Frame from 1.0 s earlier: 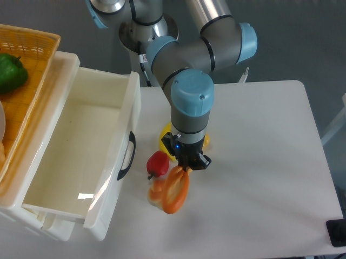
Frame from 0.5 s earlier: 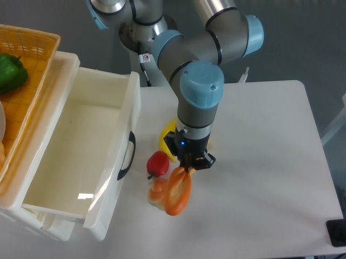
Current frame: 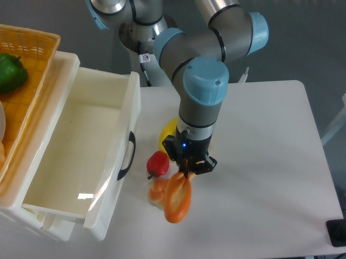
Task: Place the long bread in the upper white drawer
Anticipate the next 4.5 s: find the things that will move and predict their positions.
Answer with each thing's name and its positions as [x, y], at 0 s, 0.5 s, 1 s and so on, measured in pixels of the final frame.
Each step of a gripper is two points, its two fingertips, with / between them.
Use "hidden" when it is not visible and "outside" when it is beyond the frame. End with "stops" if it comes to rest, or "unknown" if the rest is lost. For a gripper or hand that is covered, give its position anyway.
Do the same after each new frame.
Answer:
long orange bread: [180, 194] [170, 175] [157, 135] [137, 108] [106, 114] [88, 139] [88, 168] [88, 175] [87, 171] [86, 169]
gripper: [185, 175]/[185, 175] [175, 158]/[175, 158] [162, 115]/[162, 115] [140, 88]/[140, 88] [108, 100]/[108, 100] [95, 120]/[95, 120] [99, 129]/[88, 122] [102, 134]/[84, 123] [135, 137]/[105, 121] [178, 140]/[143, 126]

